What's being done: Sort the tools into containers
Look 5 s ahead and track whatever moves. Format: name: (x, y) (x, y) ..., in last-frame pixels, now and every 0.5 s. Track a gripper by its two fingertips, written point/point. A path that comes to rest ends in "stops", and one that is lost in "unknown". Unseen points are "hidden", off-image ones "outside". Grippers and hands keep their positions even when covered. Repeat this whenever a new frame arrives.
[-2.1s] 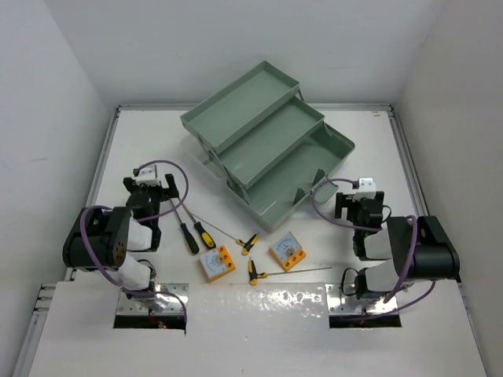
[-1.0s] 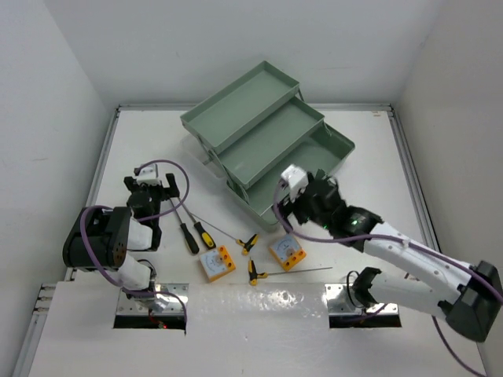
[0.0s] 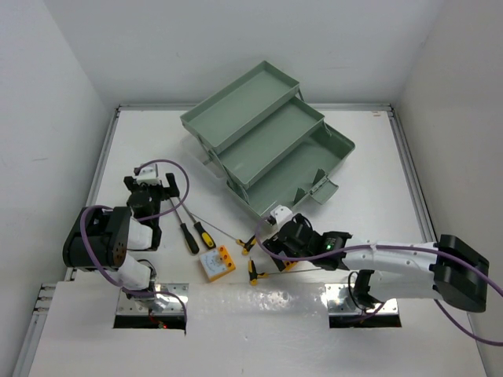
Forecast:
orange analog meter: (285, 252) (284, 252) (282, 252) (259, 235) (238, 156) (241, 147) (249, 156) stops
robot's right gripper: (273, 256)/(295, 238) (276, 258)/(297, 240) (274, 256)/(290, 240) (251, 252)/(262, 231) (233, 152)/(248, 130) (240, 152)/(253, 133) (244, 162)/(259, 145) (243, 160)/(261, 140) (234, 256)/(222, 227) (221, 270)/(208, 244) (213, 274)/(202, 248)

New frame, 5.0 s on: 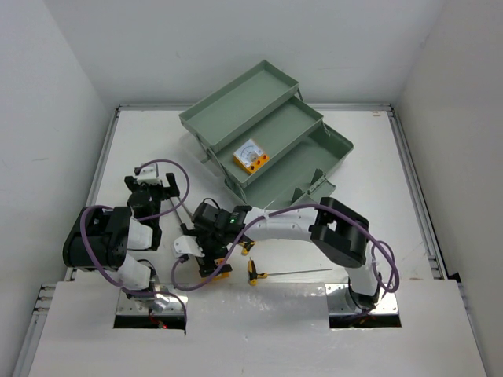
orange analog meter: (215, 264) (213, 265) (212, 264) (214, 265) (233, 167) (276, 123) (280, 125) (281, 130) stops
robot's left gripper: (146, 176)/(174, 175) (146, 176)/(174, 175) (146, 176)/(174, 175) (146, 176)/(174, 175) (146, 176)/(173, 175) (150, 173)/(174, 172) (167, 170)/(187, 167) (176, 206)/(194, 201) (173, 217)/(187, 214) (181, 220)/(184, 219) (175, 217)/(176, 216)
robot's right gripper: (213, 274)/(202, 248) (210, 279)/(206, 251) (208, 278)/(209, 251) (210, 279)/(210, 255) (225, 164)/(240, 142) (270, 121)/(287, 107) (269, 132)/(287, 118) (271, 130)/(292, 115) (273, 131)/(295, 114) (276, 134)/(297, 117) (275, 138)/(296, 118)

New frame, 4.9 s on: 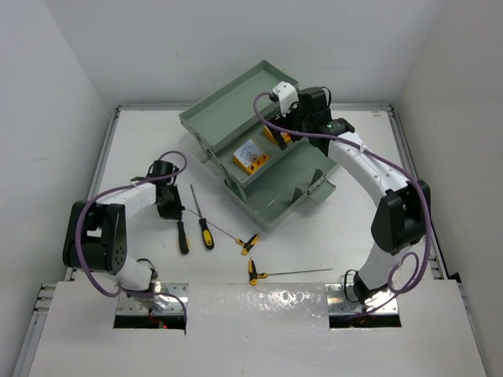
flat file with black and yellow handle: (180, 225) (174, 213) (157, 165) (200, 82) hidden (244, 103) stops
thin file with black and yellow handle: (203, 221) (203, 221) (203, 221) (203, 221) (203, 221) (203, 221) (203, 221) (203, 222) (203, 222) (200, 222) (191, 201)
robot's left gripper: (178, 218)/(179, 217) (172, 207)/(173, 206) (156, 173)/(158, 172) (202, 64)/(204, 64) (242, 89)/(243, 89) (233, 79)/(254, 92) (175, 134)/(197, 133) (183, 218)/(206, 216) (194, 227)/(207, 226) (199, 225)/(203, 224) (190, 207)/(194, 206)
robot's right gripper: (276, 137)/(298, 118) (229, 179)/(243, 152) (199, 204)/(210, 174) (234, 202)/(249, 173) (250, 213)/(266, 186) (255, 210)/(271, 184) (264, 208)/(285, 183) (267, 210)/(288, 186) (269, 212)/(288, 188) (271, 214)/(290, 189) (273, 214)/(292, 189)

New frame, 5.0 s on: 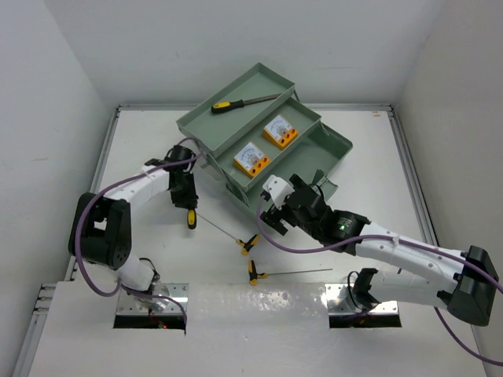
thin file with black and yellow handle: (191, 200) (177, 172) (162, 134) (218, 79) (234, 116) (236, 123) stops
long yellow T-handle hex key: (281, 272) (281, 272) (281, 272) (281, 272) (281, 272) (281, 272) (281, 272) (277, 270) (259, 261) (239, 229) (304, 180)
robot's left gripper: (189, 207)/(194, 206) (176, 178)/(180, 177) (157, 148)/(162, 147) (224, 83)/(228, 86) (226, 117)/(232, 123) (216, 92)/(239, 109) (163, 132)/(190, 145) (160, 136)/(186, 149) (158, 136)/(185, 150) (159, 139)/(185, 153) (160, 141)/(186, 154)
robot's right gripper: (273, 214)/(292, 189) (273, 214)/(293, 189) (273, 215)/(292, 190) (274, 217)/(293, 192) (276, 219)/(294, 193) (270, 249)/(273, 226) (262, 282)/(259, 260) (254, 275)/(254, 273) (235, 260)/(235, 259) (209, 209)/(210, 208) (310, 151)/(311, 151)

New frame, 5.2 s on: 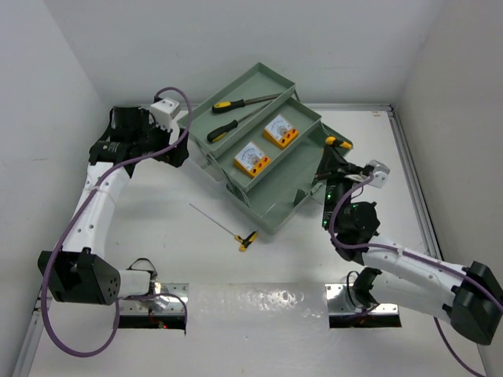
long yellow T-handle hex key: (327, 163) (311, 168) (299, 171) (295, 173) stops
yellow T-handle hex key: (230, 232) (230, 232) (230, 232) (230, 232) (230, 232) (229, 233) (225, 237) (219, 237) (229, 233) (267, 201) (304, 162)
robot's left gripper: (161, 141)/(187, 154) (161, 146)/(187, 159) (162, 151)/(187, 164) (162, 150)/(188, 163) (161, 150)/(187, 162) (161, 150)/(187, 163) (161, 150)/(187, 163) (162, 151)/(187, 163) (150, 138)/(175, 151) (140, 135)/(167, 145) (140, 140)/(167, 148)
robot's right gripper: (330, 145)/(331, 146) (324, 153)/(325, 153) (298, 132)/(319, 140) (216, 236)/(217, 217) (229, 249)/(231, 228) (232, 253)/(237, 232) (235, 245)/(235, 244) (235, 244)/(235, 243) (224, 238)/(224, 237) (237, 190)/(238, 190) (305, 169)/(306, 169)

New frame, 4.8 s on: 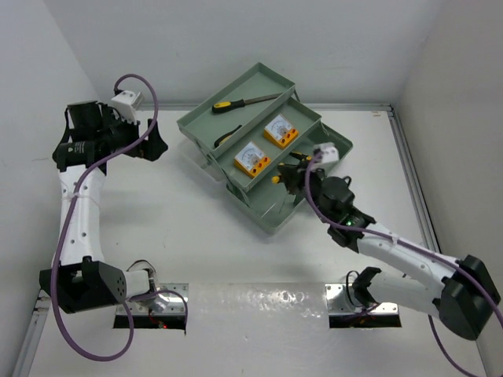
green cantilever toolbox with clear lid: (265, 147) (265, 147) (265, 147) (265, 147) (265, 147) (265, 147) (265, 147) (264, 148) (267, 148) (281, 154) (303, 165)
orange analog meter: (251, 159) (251, 159) (251, 159) (251, 159) (251, 159) (251, 159) (252, 160) (254, 164) (259, 171) (274, 181) hidden
orange analog meter: (281, 131) (281, 131) (281, 131) (281, 131) (281, 131) (281, 131) (281, 132) (282, 134) (287, 141) (303, 151) hidden
flat file with black and yellow handle: (244, 103) (244, 103) (244, 103) (244, 103) (244, 103) (244, 103) (246, 104) (252, 108) (264, 117) (287, 131) (308, 155)
thin file with black and yellow handle: (238, 128) (238, 128) (238, 128) (238, 128) (238, 128) (238, 128) (240, 130) (246, 134) (260, 146) (280, 161) hidden
long yellow T-handle hex key: (295, 174) (295, 174) (295, 174) (295, 174) (295, 174) (295, 174) (294, 174) (292, 175) (290, 178) (294, 193) hidden
yellow T-handle hex key: (297, 167) (313, 155) (301, 154) (293, 168) (280, 188) (280, 188) (279, 189) (277, 189) (275, 191) (278, 203) hidden
robot's left gripper: (139, 137)/(166, 146) (138, 140)/(165, 148) (138, 141)/(165, 149) (138, 142)/(165, 150) (149, 143)/(169, 144) (166, 139)/(181, 138) (184, 148)/(188, 147) (181, 142)/(184, 142) (187, 122)/(190, 124) (223, 134)/(225, 136) (272, 201)/(272, 203)
robot's right gripper: (281, 165)/(282, 164) (304, 168)/(306, 169) (294, 161)/(296, 162) (281, 161)/(294, 170) (288, 155)/(299, 156) (326, 160)/(335, 162) (330, 169)/(339, 172) (328, 165)/(335, 168) (325, 162)/(331, 164) (329, 157)/(335, 158) (360, 173)/(373, 178)

